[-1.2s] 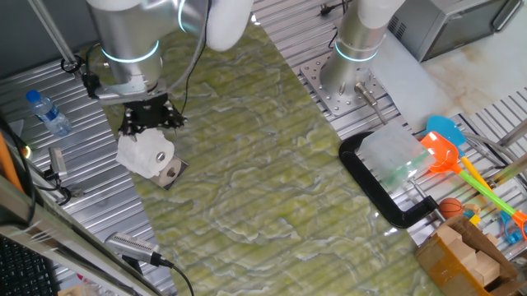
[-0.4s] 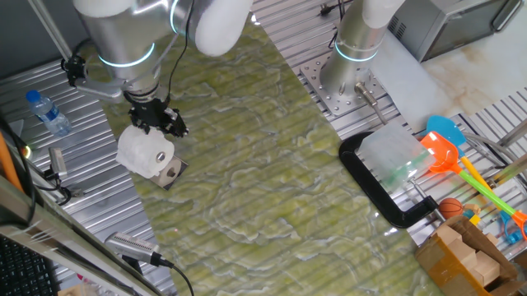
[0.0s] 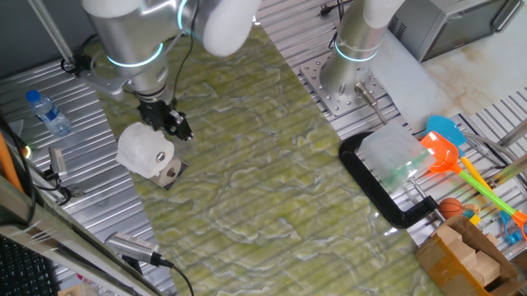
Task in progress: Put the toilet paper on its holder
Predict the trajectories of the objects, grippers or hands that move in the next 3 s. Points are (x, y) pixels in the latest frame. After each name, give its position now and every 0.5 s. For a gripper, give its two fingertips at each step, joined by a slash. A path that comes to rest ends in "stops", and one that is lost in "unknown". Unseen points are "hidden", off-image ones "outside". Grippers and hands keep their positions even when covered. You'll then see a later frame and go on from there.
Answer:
gripper: (184, 141)/(159, 129) (194, 149)/(177, 133) (203, 149)/(198, 140) (210, 146)/(209, 144) (214, 144)/(214, 144) stops

